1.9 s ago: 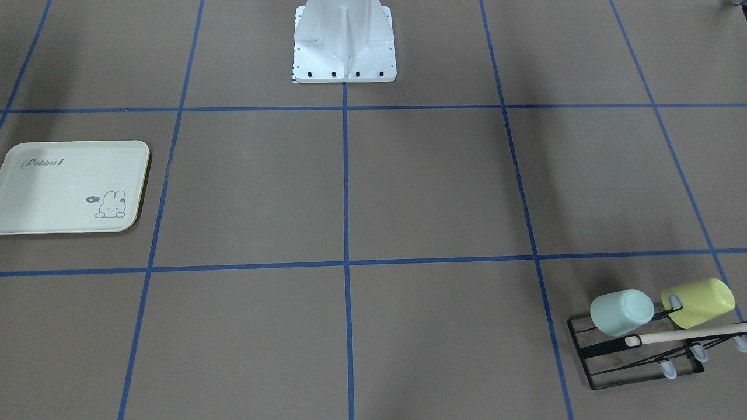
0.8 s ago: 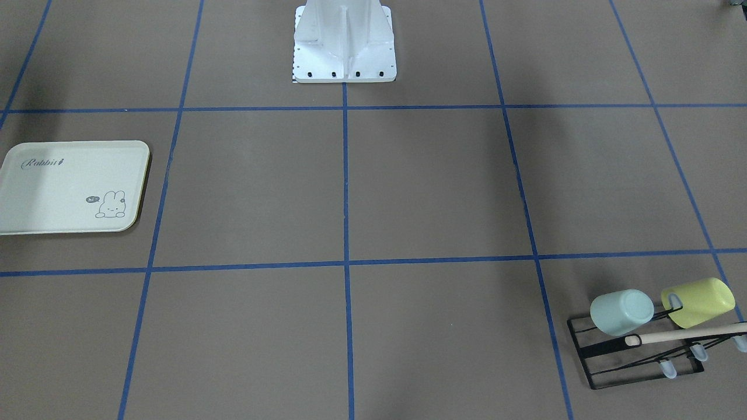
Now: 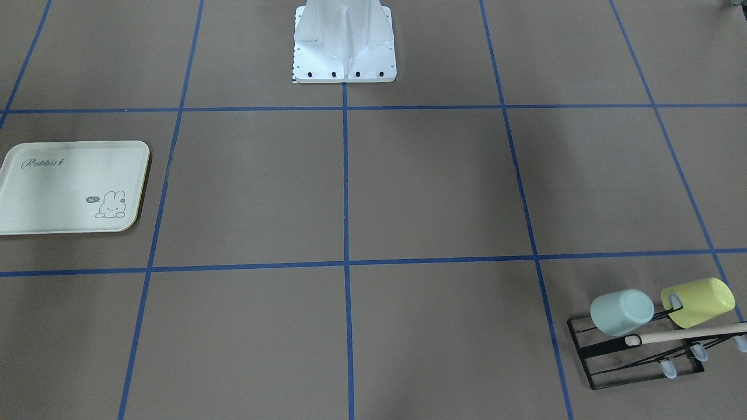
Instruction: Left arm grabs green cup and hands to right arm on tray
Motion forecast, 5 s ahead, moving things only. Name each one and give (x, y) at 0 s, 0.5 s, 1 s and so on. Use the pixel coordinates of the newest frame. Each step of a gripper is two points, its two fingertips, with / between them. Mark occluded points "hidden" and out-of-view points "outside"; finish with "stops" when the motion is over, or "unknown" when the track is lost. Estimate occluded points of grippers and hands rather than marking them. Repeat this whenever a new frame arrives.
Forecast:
pale green cup: (621, 312) (621, 312) (621, 312) (621, 312) (621, 312) (624, 311) (633, 308) (641, 305) (650, 275) (612, 222) (531, 162)
robot's left gripper: outside outside/(698, 210) (698, 275)/(642, 264) (667, 303)/(613, 294) (660, 307)/(607, 298) (652, 305)/(601, 297) (647, 307)/(611, 301) (666, 306)/(626, 300) (683, 267)/(641, 260) (663, 221)/(623, 218) (565, 176)/(530, 168)
robot's right gripper: outside (30, 184)/outside (78, 190)/(20, 217) (90, 189)/(34, 216) (93, 189)/(36, 216) (93, 189)/(36, 217) (94, 187)/(37, 214) (94, 186)/(37, 214) (94, 186)/(38, 214) (117, 183)/(61, 212) (172, 170)/(120, 204)

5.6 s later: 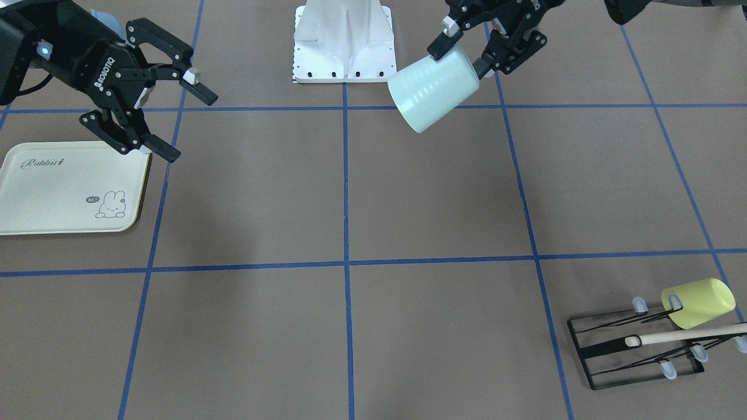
pale green cup: (433, 90) (397, 51) (361, 12) hidden hidden hidden hidden hidden hidden hidden hidden
robot's left gripper: (456, 94)/(429, 68) (402, 40)/(374, 5) (385, 16)/outside outside outside outside outside outside outside outside outside
robot's right gripper: (216, 106)/(181, 158) (259, 12)/(250, 88) outside/(281, 23) outside outside outside outside outside outside outside outside

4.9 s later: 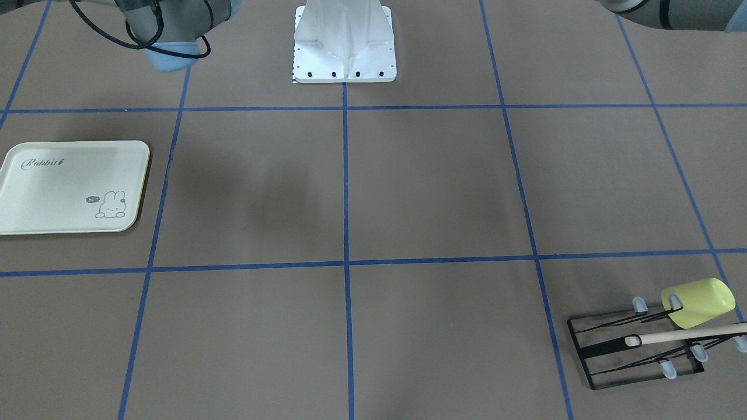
pale green cup: hidden hidden (285, 105) (195, 128) (105, 152) (20, 174) (4, 170) (15, 162) (34, 162) (50, 165) (63, 170)
robot's left gripper: outside outside (371, 36)/outside (427, 116)/(377, 91) (550, 175)/(495, 163) (679, 185)/(623, 172) outside/(706, 156) outside outside stops
robot's right gripper: outside outside (300, 85)/(299, 87) (208, 148)/(206, 149) (90, 165)/(88, 166) (25, 161)/(23, 162) (2, 158)/(0, 159) (18, 152)/(16, 153) (58, 158)/(56, 159) (74, 163)/(72, 163) (99, 176)/(81, 179)

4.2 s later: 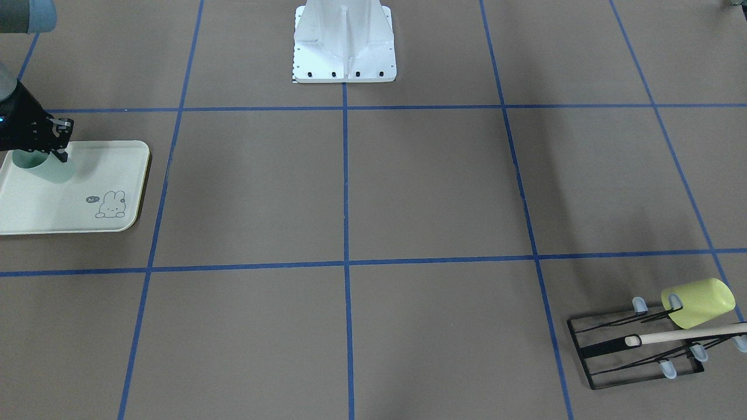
pale green cup: (43, 162) (56, 167) (69, 172) (78, 176) stops
robot's right gripper: (66, 160)/(64, 160) (84, 168)/(81, 168) (95, 180)/(59, 187) (16, 185)/outside outside outside outside stops

